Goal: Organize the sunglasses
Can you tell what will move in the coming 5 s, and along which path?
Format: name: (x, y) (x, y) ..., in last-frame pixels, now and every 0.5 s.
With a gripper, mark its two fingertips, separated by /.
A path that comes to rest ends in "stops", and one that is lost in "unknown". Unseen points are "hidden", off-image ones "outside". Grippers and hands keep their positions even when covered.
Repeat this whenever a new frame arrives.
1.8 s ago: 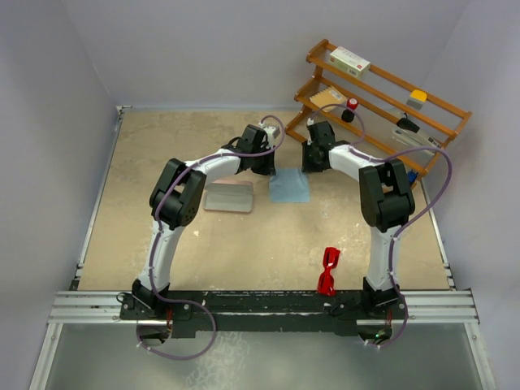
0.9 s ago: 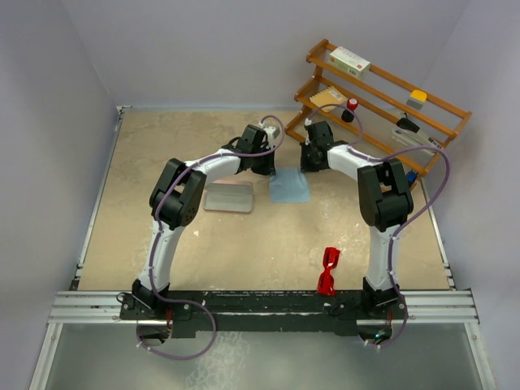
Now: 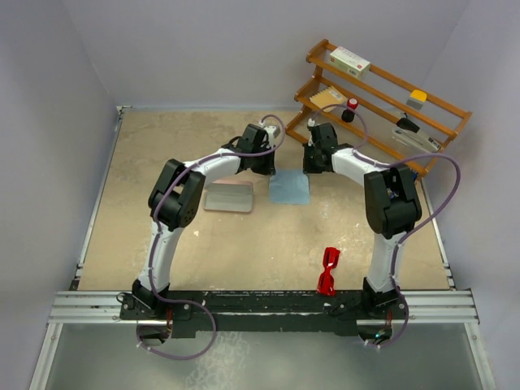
robot's left gripper: (275, 173)/(276, 173) (277, 172)/(277, 172) (275, 176)/(275, 176) (275, 175)/(276, 175) (274, 180)/(275, 180) (274, 183)/(275, 183) (277, 186)/(277, 186) (276, 187)/(277, 187) stops
robot's right gripper: (304, 171)/(304, 171) (306, 172)/(306, 172) (307, 175)/(307, 175) (308, 179)/(308, 179) (306, 180)/(306, 180) (306, 184)/(306, 184) (305, 183)/(305, 183) (306, 187)/(306, 187) stops

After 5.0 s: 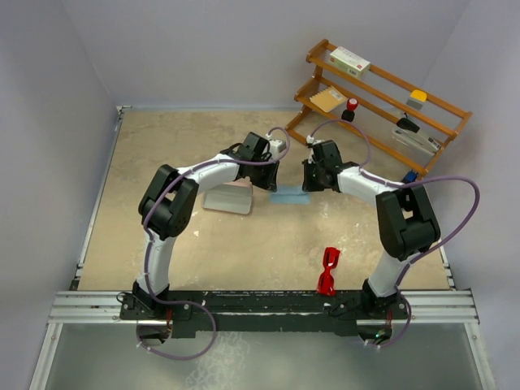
robot's left gripper: (275, 190)/(276, 190) (274, 191)/(276, 191) (274, 194)/(275, 195) (274, 195)/(276, 195) (274, 197)/(276, 197) (273, 195)/(275, 195) (272, 190)/(276, 191) (274, 194)/(275, 194) (267, 205)/(267, 205) (254, 203)/(255, 203) (250, 199)/(251, 199)

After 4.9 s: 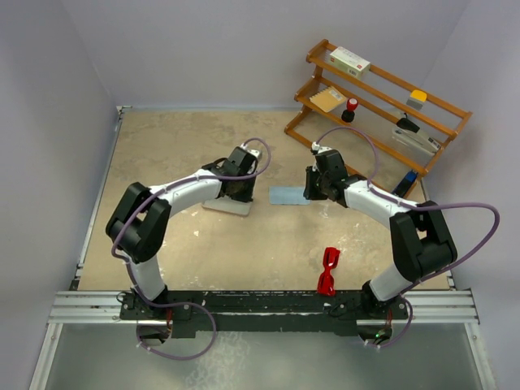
robot's left gripper: (250, 200)/(250, 200) (253, 197)/(253, 197) (268, 193)/(271, 193) (266, 197)/(272, 197) (267, 197)/(273, 197) (269, 197)/(275, 197) (271, 197)/(276, 197) (273, 198)/(274, 198) (269, 197)/(274, 198) (270, 195)/(275, 196) (270, 200)/(275, 201)

